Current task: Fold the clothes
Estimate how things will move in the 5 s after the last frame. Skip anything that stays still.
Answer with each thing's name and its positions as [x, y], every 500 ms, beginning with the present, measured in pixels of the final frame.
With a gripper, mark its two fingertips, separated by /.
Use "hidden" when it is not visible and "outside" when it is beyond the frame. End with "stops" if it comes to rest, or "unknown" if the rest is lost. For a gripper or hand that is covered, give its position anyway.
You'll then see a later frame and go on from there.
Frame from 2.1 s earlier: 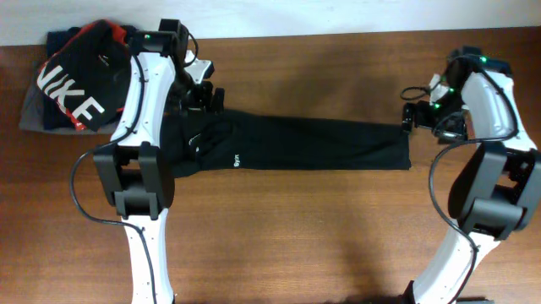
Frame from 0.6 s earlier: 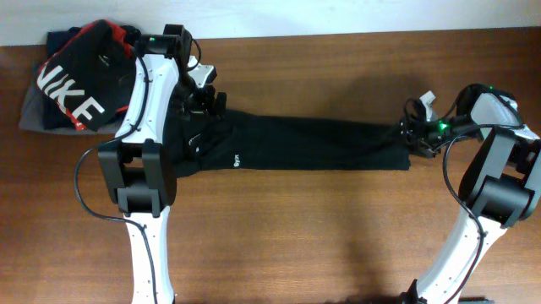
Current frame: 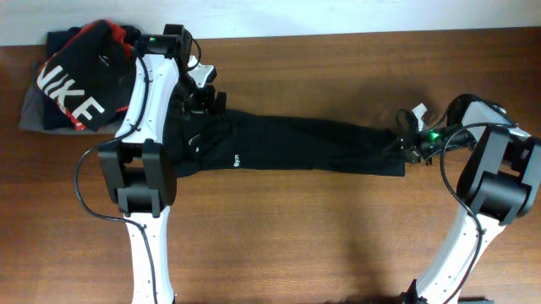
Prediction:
black garment with small white logo: [275, 144] [290, 144] [309, 144] [299, 144] stops
robot's right gripper: [383, 153]/[384, 154] [423, 153]/[424, 153] [422, 140]/[423, 141] [388, 137]/[389, 138] [366, 140]/[380, 143] [359, 137]/[378, 141] [351, 133]/[370, 138] [317, 129]/[329, 133] [371, 102]/[371, 102] [370, 141]/[370, 141] [351, 142]/[351, 142]

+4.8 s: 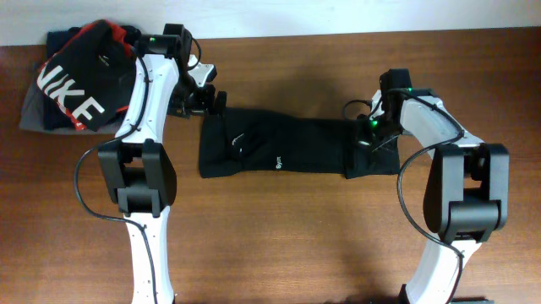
black garment with small white logo: [295, 144] [295, 144] [295, 144] [295, 144] [295, 144] [295, 145] [306, 145] [326, 143] [324, 143] [314, 142] [313, 142]
robot's right gripper: [356, 146]/[356, 146] [348, 127]/[349, 127] [392, 103]/[423, 120] [388, 142]/[415, 151] [378, 147]/[400, 155] [374, 150]/[387, 157] [385, 155]/[385, 155] [425, 141]/[426, 141] [387, 132]/[388, 132] [347, 134]/[361, 134] [343, 120]/[357, 121]

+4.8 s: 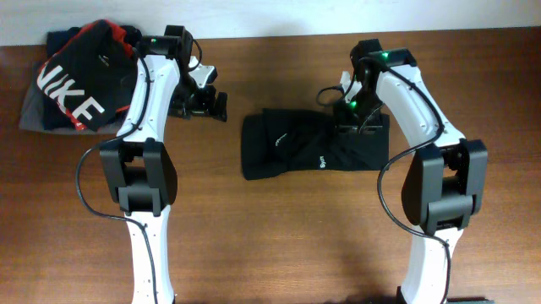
robot's right gripper: [336, 134]/[350, 134] [342, 124]/[359, 127] [329, 139]/[360, 140] [369, 147]/[371, 147] [365, 141]/[366, 141] [339, 150]/[362, 147] [361, 97]/[363, 98] [352, 105]/[352, 105] [319, 126]/[319, 126] [372, 90]/[372, 90] [342, 137]/[342, 137]

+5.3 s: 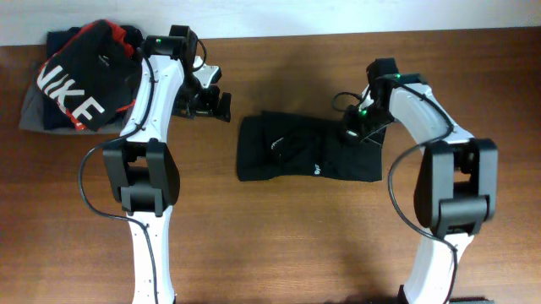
black garment with small white logo: [309, 148] [309, 148] [309, 148] [309, 148] [309, 148] [310, 148] [317, 147] [326, 146] stops
robot's left gripper: [194, 115]/[228, 117] [194, 115]/[228, 117] [194, 115]/[228, 117] [195, 120]/[229, 121] [217, 140]/[246, 137] [238, 151]/[260, 142] [260, 149]/[279, 142] [277, 143]/[299, 136] [261, 137]/[283, 127] [247, 131]/[272, 122] [259, 132]/[284, 125]
robot's right gripper: [344, 140]/[344, 140] [347, 132]/[348, 133] [334, 166]/[334, 166] [349, 130]/[382, 142] [372, 136]/[415, 151] [372, 136]/[415, 151] [372, 135]/[415, 149] [372, 136]/[415, 150] [370, 132]/[411, 146] [357, 127]/[382, 136] [354, 130]/[380, 139]

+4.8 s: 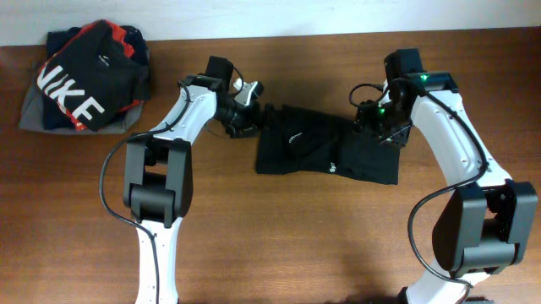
black garment with small white logo: [327, 145] [328, 145] [335, 147] [336, 147] [337, 147] [341, 147] [344, 148] [320, 142] [277, 134] [250, 124] [251, 121]
robot's left gripper: [258, 131]/[284, 124] [268, 135]/[292, 127] [284, 142]/[307, 135] [286, 142]/[309, 136] [287, 142]/[309, 136] [287, 142]/[310, 137] [289, 143]/[306, 140] [292, 147]/[292, 147] [231, 133]/[232, 133] [201, 112]/[202, 112] [213, 107]/[213, 107]
robot's right gripper: [354, 130]/[379, 140] [354, 127]/[379, 137] [339, 132]/[357, 139] [310, 143]/[326, 149] [308, 142]/[323, 147] [316, 128]/[336, 134] [363, 110]/[392, 120] [380, 116]/[409, 125] [382, 117]/[412, 125] [362, 126]/[384, 132] [310, 144]/[327, 147]

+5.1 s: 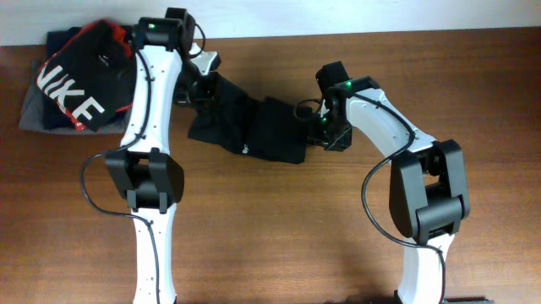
black garment with small white logo: [252, 121] [260, 123] [270, 123] [273, 125] [276, 127] [280, 127] [280, 127] [280, 127] [280, 127] [285, 121] [302, 120]
robot's left gripper: [216, 107]/[217, 107] [240, 112]/[241, 112] [258, 100]/[258, 100] [270, 105]/[277, 107] [272, 110]/[278, 113] [278, 91]/[289, 95] [171, 63]/[214, 62] [153, 65]/[196, 60] [153, 65]/[197, 60] [156, 68]/[198, 64] [159, 72]/[201, 68]
robot's right gripper: [306, 144]/[323, 147] [299, 149]/[315, 153] [298, 149]/[314, 153] [298, 149]/[313, 153] [316, 148]/[331, 154] [336, 121]/[361, 134] [287, 105]/[316, 112] [272, 115]/[300, 120] [283, 117]/[286, 117] [297, 97]/[297, 97] [325, 104]/[325, 104]

